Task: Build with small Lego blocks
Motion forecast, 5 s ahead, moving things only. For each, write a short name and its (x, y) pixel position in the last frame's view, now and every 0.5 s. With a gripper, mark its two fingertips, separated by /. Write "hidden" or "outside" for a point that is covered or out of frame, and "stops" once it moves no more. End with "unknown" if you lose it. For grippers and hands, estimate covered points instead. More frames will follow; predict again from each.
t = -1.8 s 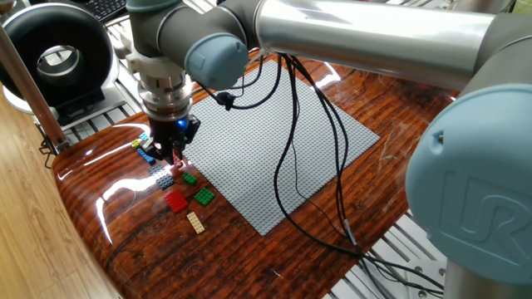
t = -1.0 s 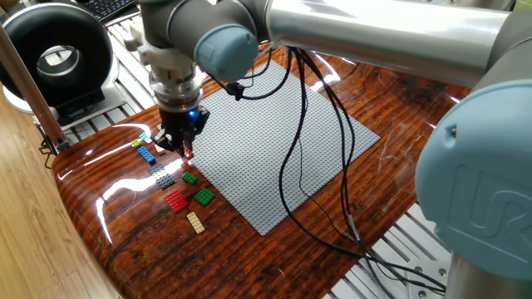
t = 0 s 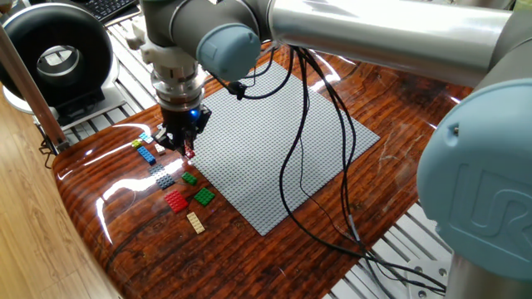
narrow red Lego brick: (188, 150) (188, 150) (226, 132) (226, 132) (226, 132) (222, 140) (221, 140) stops
gripper: (197, 142)/(197, 142) (216, 135)/(217, 135) (227, 131)/(227, 131) (222, 136)/(222, 135) (221, 139)/(221, 139) (222, 139)/(222, 139) (221, 138)/(221, 138) (217, 139)/(217, 139) (209, 144)/(219, 138) stops

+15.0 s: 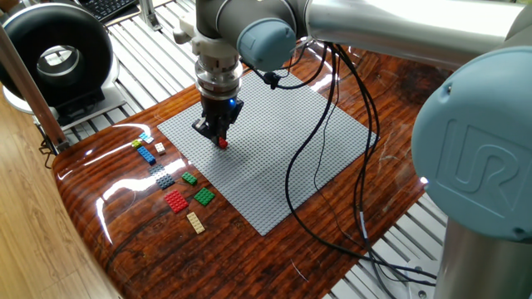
narrow red Lego brick: (220, 142) (219, 142) (219, 142) (219, 142) (219, 140) (220, 135) stops
gripper: (219, 139)/(219, 139) (218, 140)/(218, 140) (218, 140)/(219, 140) (215, 142)/(222, 137) (207, 145)/(226, 131) (205, 145)/(226, 130) (206, 145)/(226, 129) (206, 145)/(226, 130) (205, 146)/(224, 131) (216, 141)/(216, 141) (217, 143)/(221, 141)

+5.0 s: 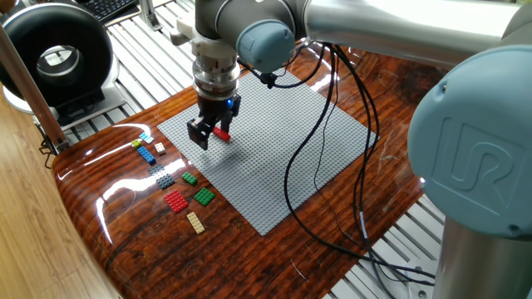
gripper: (207, 145)/(222, 134) (216, 141)/(217, 141) (217, 144)/(224, 139) (210, 147)/(228, 134) (209, 146)/(226, 135) (210, 146)/(224, 137) (211, 146)/(225, 136) (209, 147)/(228, 133) (207, 146)/(225, 132) (206, 142)/(224, 128) (216, 135)/(217, 135)

